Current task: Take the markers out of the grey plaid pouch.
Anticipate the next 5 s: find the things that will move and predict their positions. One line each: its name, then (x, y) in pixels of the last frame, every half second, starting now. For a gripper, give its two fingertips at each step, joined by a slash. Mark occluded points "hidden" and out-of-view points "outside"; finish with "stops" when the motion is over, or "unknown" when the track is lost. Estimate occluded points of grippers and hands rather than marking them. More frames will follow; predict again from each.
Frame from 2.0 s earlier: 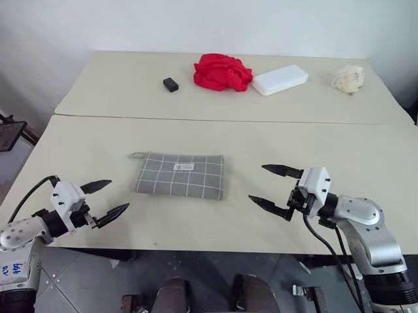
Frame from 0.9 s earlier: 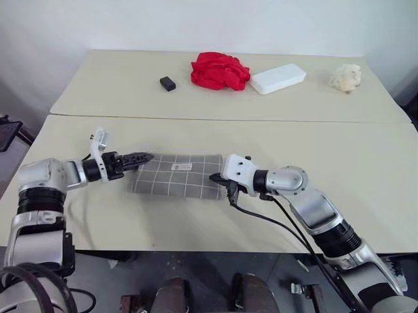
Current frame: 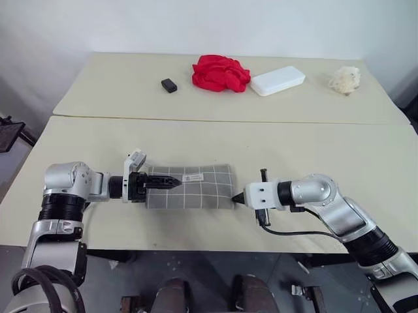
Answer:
grey plaid pouch: (190, 187) (189, 186) (188, 186) (195, 186) (210, 149) (229, 160) (217, 162) (216, 162) (215, 162) (222, 157) (214, 170)
left gripper: (176, 184)/(182, 183) (173, 176)/(178, 173) (164, 181)/(168, 180) (168, 180)/(172, 179) (184, 150)/(187, 152) (206, 164)/(208, 167) (204, 169)/(206, 171) (204, 170)/(206, 172) (204, 170)/(206, 173) (197, 168)/(201, 171) (187, 175)/(190, 177)
right gripper: (233, 198)/(231, 200) (235, 202)/(235, 203) (234, 202)/(234, 203) (244, 207)/(244, 208) (266, 167)/(265, 184) (221, 138)/(210, 162) (206, 161)/(192, 184) (217, 164)/(200, 177) (205, 168)/(202, 171) (239, 125)/(237, 127) (275, 130)/(274, 131)

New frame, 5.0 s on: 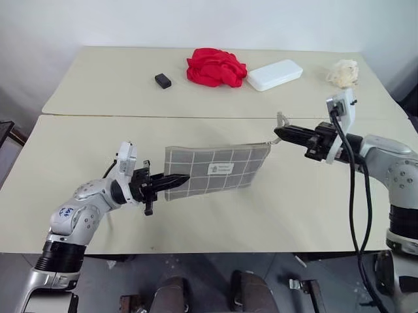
grey plaid pouch: (214, 170) (222, 175) (231, 177) (235, 176) (238, 175) (237, 171) (235, 168) (234, 166) (232, 167) (235, 169) (246, 174)
left gripper: (187, 175)/(190, 177) (195, 184)/(198, 185) (206, 189)/(209, 191) (211, 187)/(214, 189) (217, 185)/(220, 186) (218, 184)/(221, 186) (218, 183)/(221, 184) (217, 182)/(220, 183) (216, 183)/(219, 184) (216, 184)/(219, 186) (218, 185)/(221, 188)
right gripper: (275, 130)/(274, 131) (317, 138)/(310, 146) (331, 134)/(324, 144) (281, 154)/(276, 161) (231, 175)/(229, 179) (225, 174)/(224, 179) (224, 171)/(223, 178) (223, 169)/(223, 177) (220, 171)/(221, 180) (226, 173)/(227, 181) (237, 175)/(237, 181)

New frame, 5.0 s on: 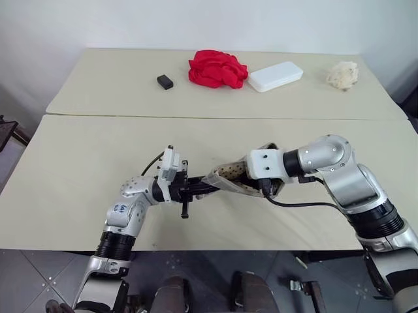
grey plaid pouch: (246, 174) (248, 174) (248, 174) (245, 172) (236, 177) (238, 180) (234, 180) (238, 185) (249, 186) (250, 187) (251, 188)
black marker with red cap: hidden hidden hidden (253, 171) (259, 160) (265, 145) (310, 147) (354, 182) (354, 190) stops
left gripper: (218, 185)/(221, 188) (223, 189)/(225, 192) (222, 187)/(225, 190) (217, 181)/(221, 183) (211, 191)/(214, 192) (208, 194)/(211, 196) (203, 193)/(207, 194) (205, 194)/(208, 196) (214, 190)/(218, 191) (218, 189)/(221, 191) (221, 189)/(224, 191)
right gripper: (237, 175)/(237, 181) (239, 180)/(239, 184) (241, 178)/(241, 182) (242, 171)/(240, 175) (251, 155)/(248, 164) (250, 144)/(249, 154) (293, 146)/(292, 151) (347, 165)/(337, 175) (329, 158)/(314, 174) (279, 172)/(273, 181) (241, 183)/(239, 189)

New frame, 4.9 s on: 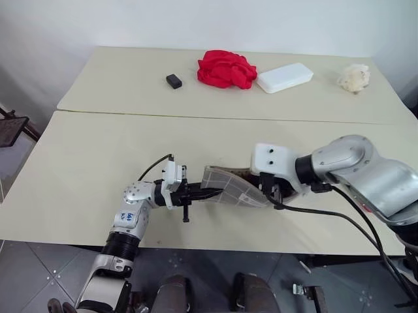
grey plaid pouch: (251, 188) (251, 190) (249, 197) (244, 196) (239, 183) (234, 181) (236, 186) (249, 192) (250, 195) (247, 197) (243, 199)
left gripper: (221, 189)/(224, 190) (220, 190)/(223, 191) (219, 195)/(222, 198) (217, 198)/(219, 203) (213, 195)/(216, 198) (212, 198)/(214, 200) (216, 205)/(219, 208) (224, 185)/(227, 187) (226, 185)/(229, 187) (226, 188)/(229, 191) (222, 191)/(224, 194)
right gripper: (242, 182)/(240, 188) (237, 188)/(236, 194) (234, 194)/(233, 200) (229, 194)/(227, 202) (226, 184)/(225, 194) (224, 184)/(225, 193) (241, 187)/(243, 196) (247, 195)/(247, 207) (238, 195)/(238, 207) (232, 196)/(231, 207) (230, 195)/(229, 205)

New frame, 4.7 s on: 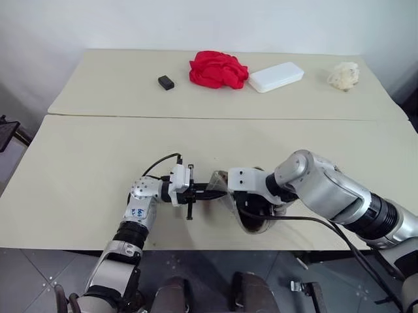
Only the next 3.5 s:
grey plaid pouch: (244, 199) (243, 199) (241, 200) (239, 199) (236, 196) (231, 188) (207, 173) (168, 170)
green highlighter: hidden hidden hidden (247, 195) (251, 183) (267, 168) (319, 192) (319, 192)
left gripper: (225, 190)/(227, 193) (220, 192)/(223, 195) (215, 194)/(218, 197) (210, 196)/(213, 199) (206, 197)/(209, 198) (200, 191)/(203, 192) (175, 179)/(180, 181) (125, 175)/(137, 183)
right gripper: (229, 197)/(229, 207) (230, 194)/(230, 204) (231, 192)/(231, 201) (236, 186)/(238, 201) (243, 169)/(244, 188) (264, 148)/(258, 166) (313, 168)/(303, 180) (301, 145)/(285, 172)

